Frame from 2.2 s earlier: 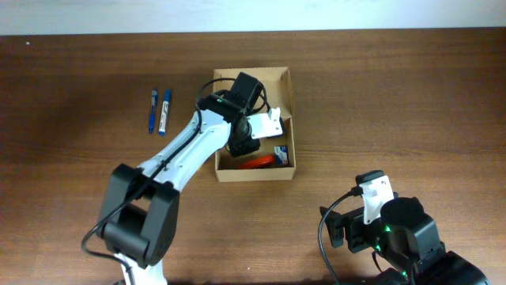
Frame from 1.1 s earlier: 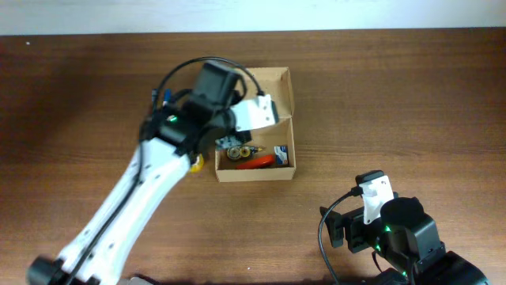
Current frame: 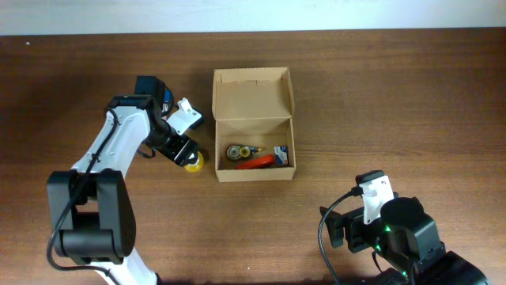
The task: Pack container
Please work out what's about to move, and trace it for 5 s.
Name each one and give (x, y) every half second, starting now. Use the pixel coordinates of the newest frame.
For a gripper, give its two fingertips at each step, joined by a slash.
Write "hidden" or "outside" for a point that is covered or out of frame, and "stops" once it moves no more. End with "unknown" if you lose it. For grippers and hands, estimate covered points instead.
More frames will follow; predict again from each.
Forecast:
yellow tape roll: (193, 161) (193, 161) (193, 161) (192, 161) (190, 162) (189, 158) (220, 120) hidden hidden hidden (273, 143)
robot's left gripper: (177, 147)/(196, 161) (170, 146)/(191, 158) (173, 148)/(193, 156) (177, 154)/(197, 162) (178, 156)/(194, 163) (183, 160)/(186, 161) (197, 108)/(200, 109) (265, 132)/(268, 134) (273, 138)/(275, 141) (268, 136)/(278, 146) (269, 108)/(281, 118)

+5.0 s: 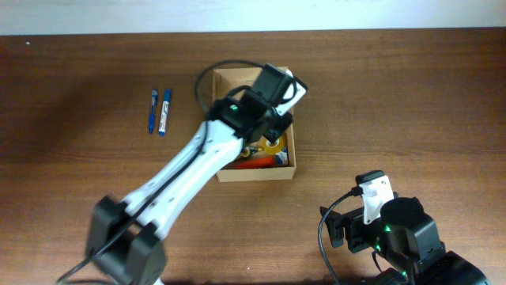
white marker with blue cap: (164, 112) (164, 112) (164, 112) (165, 112) (168, 114) (176, 113) (212, 95) hidden (255, 136) hidden (247, 135)
robot's left gripper: (269, 108)/(281, 118) (149, 73)/(166, 77) (164, 105)/(175, 107) (162, 116)/(173, 117) (166, 116)/(172, 117) (167, 117)/(170, 117) (233, 107)/(235, 109) (247, 142)/(248, 144) (250, 140)/(250, 143) (247, 131)/(249, 146) (162, 90)/(178, 105)

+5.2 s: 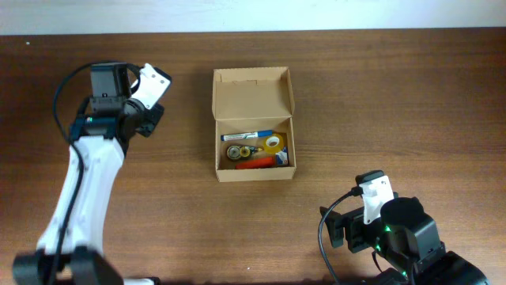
blue ballpoint pen: hidden hidden (153, 111) (153, 111) (159, 94) (175, 81) (221, 102) hidden hidden (245, 140) (245, 140)
robot's left gripper: (139, 100)/(156, 111) (141, 118)/(158, 122) (145, 108)/(158, 111) (148, 111)/(159, 112) (155, 115)/(156, 115) (188, 60)/(189, 61) (224, 104)/(225, 105) (247, 127)/(247, 128) (253, 135)/(253, 136) (253, 127)/(255, 136) (222, 76)/(228, 85)

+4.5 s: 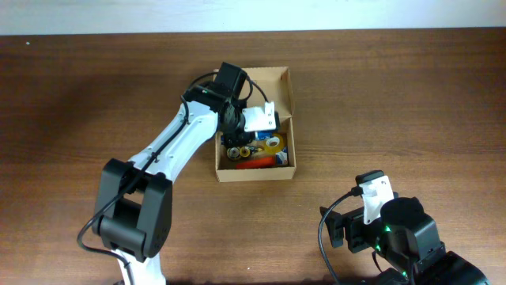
cardboard box with hinged lid: (254, 124) (254, 124) (254, 124) (254, 124) (255, 123) (256, 122) (255, 125) (252, 133) (249, 141) (248, 146) (247, 150)
robot's left gripper: (253, 129)/(254, 138) (228, 78)/(234, 87) (185, 80)/(186, 80) (199, 92)/(199, 92) (202, 83)/(202, 83) (220, 89)/(220, 89) (229, 81)/(229, 81) (229, 75)/(229, 75) (228, 74)/(228, 74) (224, 116)/(224, 116) (216, 131)/(216, 131)
robot's right gripper: (322, 210)/(362, 195) (322, 210)/(362, 195) (319, 191)/(359, 175) (319, 134)/(319, 134) (328, 105)/(328, 105) (303, 106)/(303, 106) (287, 99)/(287, 99) (281, 96)/(281, 96) (281, 93)/(281, 93) (282, 96)/(282, 96) (316, 89)/(316, 89)

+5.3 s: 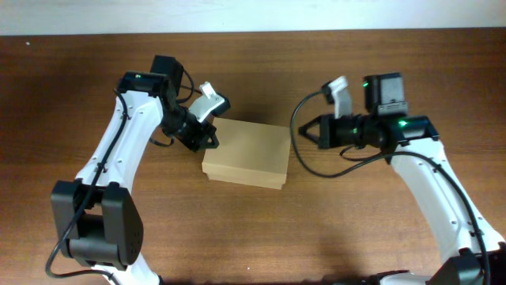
robot's left gripper: (218, 147)/(218, 147) (218, 152)/(218, 152) (218, 150)/(218, 150) (216, 158)/(216, 158) (193, 132)/(193, 132) (208, 154)/(208, 154) (213, 155)/(213, 155) (194, 164)/(194, 164) (184, 212)/(184, 212) (168, 213)/(206, 228) (168, 213)/(206, 228)
robot's right gripper: (298, 133)/(298, 133) (284, 166)/(284, 166) (285, 167)/(285, 167) (292, 155)/(292, 155) (297, 152)/(297, 152) (288, 140)/(288, 140) (299, 139)/(299, 139) (334, 155)/(334, 155) (366, 253)/(368, 253) outside/(387, 276) outside/(386, 276)

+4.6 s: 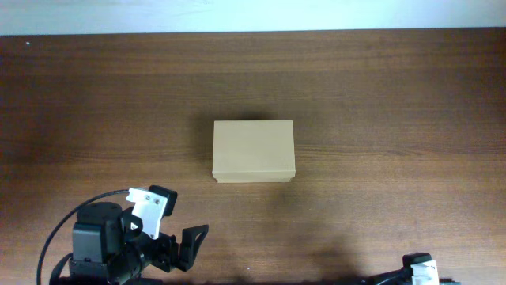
robot's left gripper: (168, 213)/(206, 228) (166, 212)/(205, 228) (161, 184)/(201, 202) stops
robot's right gripper: outside/(387, 276) outside/(386, 276) outside/(386, 276) outside/(386, 276) outside/(386, 276) outside/(386, 276) (348, 268)/(384, 254) (328, 214)/(364, 199) (315, 214)/(348, 201) stops

